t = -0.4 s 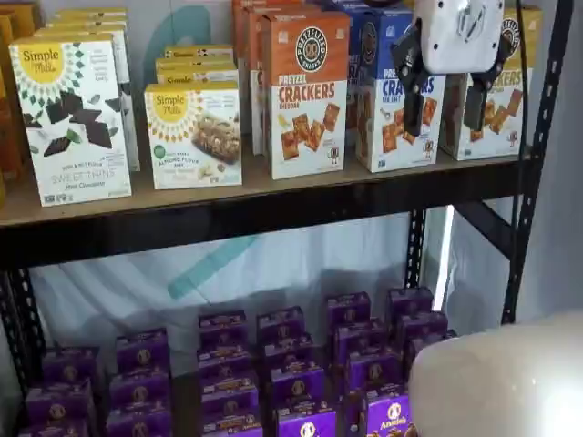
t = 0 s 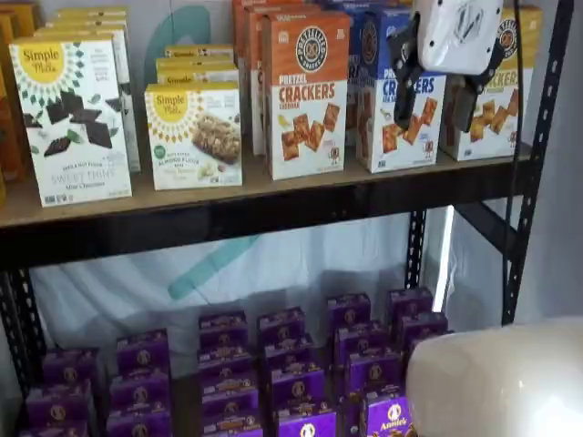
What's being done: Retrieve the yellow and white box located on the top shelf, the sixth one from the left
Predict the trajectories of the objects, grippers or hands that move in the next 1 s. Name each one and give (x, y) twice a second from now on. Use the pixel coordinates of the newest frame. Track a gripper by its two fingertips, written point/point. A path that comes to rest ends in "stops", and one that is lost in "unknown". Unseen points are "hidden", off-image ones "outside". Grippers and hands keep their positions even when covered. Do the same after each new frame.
robot gripper: (403, 128)/(464, 132) (423, 127)/(481, 123) (455, 117)/(508, 110)

